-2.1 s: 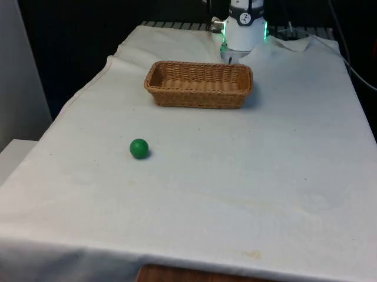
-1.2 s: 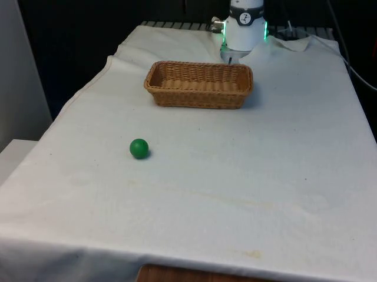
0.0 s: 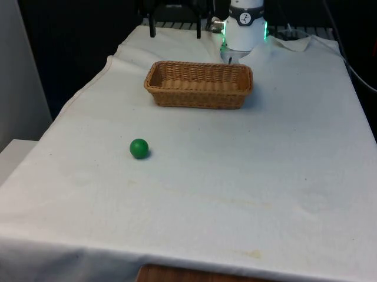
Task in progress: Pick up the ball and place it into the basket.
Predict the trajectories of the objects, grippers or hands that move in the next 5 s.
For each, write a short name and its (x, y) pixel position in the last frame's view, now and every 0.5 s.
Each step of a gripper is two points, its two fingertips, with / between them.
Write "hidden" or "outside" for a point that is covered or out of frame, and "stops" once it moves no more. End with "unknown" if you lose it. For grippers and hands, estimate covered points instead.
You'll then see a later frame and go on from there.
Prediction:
green ball: (139, 149) (139, 149) (139, 149) (139, 149) (139, 149) (139, 149) (139, 148) (139, 148) (133, 148) (131, 143) (136, 120)
black two-finger gripper: (153, 36)/(199, 38) (144, 61)/(188, 63) (134, 87)/(178, 89) (128, 110)/(170, 112) (125, 128)/(165, 130) (119, 142)/(159, 145) (112, 147)/(152, 150) (109, 147)/(149, 151) (118, 151)/(143, 153) (120, 147)/(141, 149) (125, 125)/(147, 125)

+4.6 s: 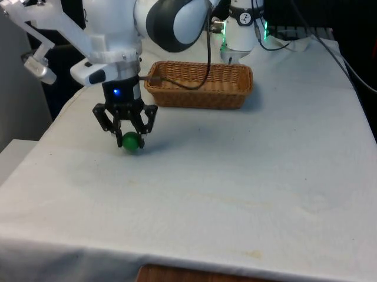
green ball: (131, 142) (137, 114) (143, 87) (148, 75) (147, 69) (150, 64) (154, 60) (158, 55) (167, 51) (180, 54) (191, 62)
black two-finger gripper: (120, 146)/(141, 147) (126, 120)/(148, 120) (133, 93)/(154, 92) (137, 82)/(158, 80) (137, 75)/(158, 74) (140, 70)/(161, 69) (143, 65)/(164, 64) (147, 60)/(168, 60) (157, 56)/(178, 56) (170, 60)/(190, 59) (182, 67)/(201, 67)

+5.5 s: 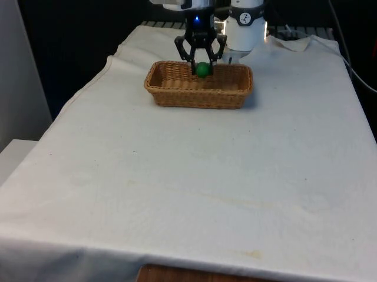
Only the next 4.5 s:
green ball: (203, 69) (203, 79) (199, 85) (196, 88) stops
black two-finger gripper: (194, 74)/(211, 75) (193, 76)/(216, 76) (189, 74)/(220, 75) (195, 71)/(229, 70) (204, 66)/(239, 65) (211, 61)/(248, 60) (216, 57)/(254, 56) (221, 52)/(260, 51) (227, 43)/(268, 41) (230, 34)/(272, 33)

